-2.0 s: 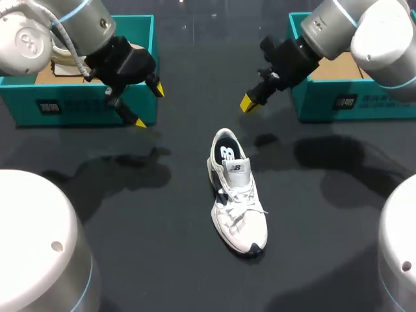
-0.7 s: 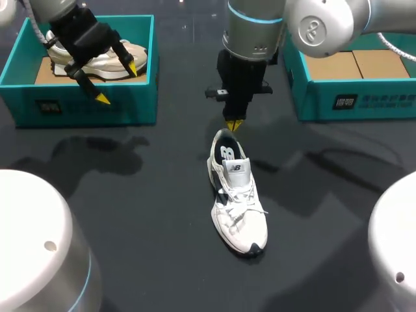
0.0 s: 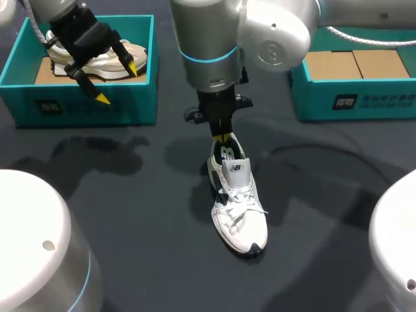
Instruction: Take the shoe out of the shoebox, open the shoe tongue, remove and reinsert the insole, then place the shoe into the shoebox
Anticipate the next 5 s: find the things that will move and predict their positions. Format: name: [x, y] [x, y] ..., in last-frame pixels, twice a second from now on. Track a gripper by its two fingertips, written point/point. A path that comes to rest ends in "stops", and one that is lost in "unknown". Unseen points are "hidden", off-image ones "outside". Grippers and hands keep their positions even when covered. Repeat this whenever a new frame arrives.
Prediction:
robot's right gripper: [221, 140]/[221, 140] [229, 144]/[230, 144] [227, 157]/[227, 157] [226, 149]/[226, 149] [227, 159]/[227, 159] [222, 161]/[222, 161] [229, 164]/[229, 164] [229, 175]/[230, 175] [226, 164]/[232, 162] [215, 172]/[237, 166] [209, 176]/[242, 166]

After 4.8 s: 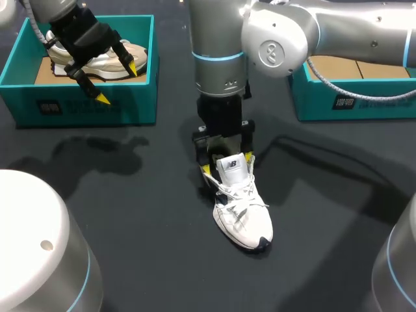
robot's right gripper: [208, 175]/[241, 165] [213, 178]/[246, 168] [217, 180]/[250, 170] [227, 186]/[250, 180] [234, 183]/[245, 179] [227, 168]/[237, 164] [226, 167]/[235, 163] [227, 164]/[236, 158] [227, 142]/[237, 122] [229, 146]/[224, 116] [229, 145]/[212, 120]

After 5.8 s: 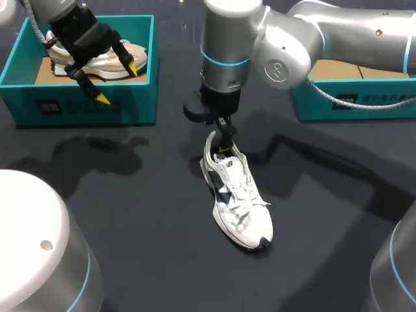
white and navy sneaker: [236, 193] [236, 191] [234, 189] [229, 188] [229, 176] [231, 161] [238, 150] [257, 128] [289, 101] [333, 73] [368, 53]
robot's right gripper: [222, 152]/[210, 128] [214, 154]/[207, 135] [213, 149]/[211, 144] [215, 144]/[214, 139] [221, 132]/[221, 127] [227, 119]/[226, 114] [227, 115]/[227, 109] [253, 73]/[252, 67] [264, 69]/[262, 63] [322, 25]/[320, 20] [337, 21]/[335, 16]

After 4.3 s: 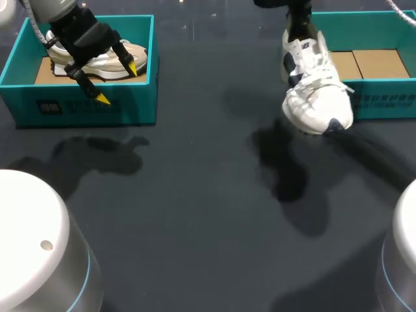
white and navy sneaker: [315, 84] [360, 57] [380, 48] [399, 39] [411, 30] [413, 25] [406, 28] [394, 26] [382, 24] [378, 23] [369, 20]
robot's right gripper: [298, 43]/[296, 38] [335, 22]/[332, 17] [370, 2]/outside outside outside outside outside outside outside outside outside

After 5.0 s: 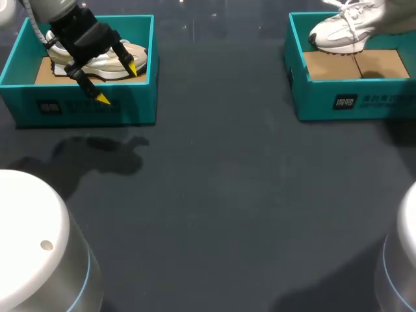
white and navy sneaker: [369, 20] [365, 20] [365, 29] [370, 33] [371, 42] [372, 51] [372, 59] [370, 67] [368, 75] [367, 80] [367, 82]
robot's right gripper: outside outside outside outside outside outside outside outside outside [410, 85]/outside [408, 89]/[414, 88]

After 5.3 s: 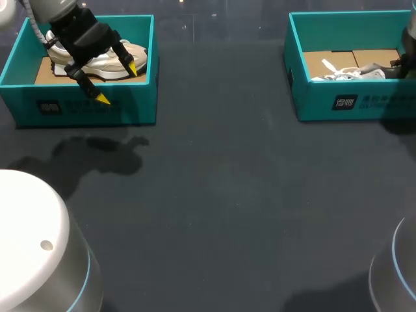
robot's left gripper: [132, 78]/[108, 103] [132, 78]/[108, 103] [132, 78]/[108, 103] [132, 78]/[108, 103] [132, 78]/[108, 103] [131, 64]/[103, 86] [125, 36]/[96, 55] [116, 33]/[86, 47] [107, 16]/[77, 23] [84, 17]/[53, 19] [71, 16]/[40, 18]
robot's right gripper: [404, 88]/outside [395, 78]/outside [391, 56]/outside [386, 47]/outside [381, 47]/outside stops

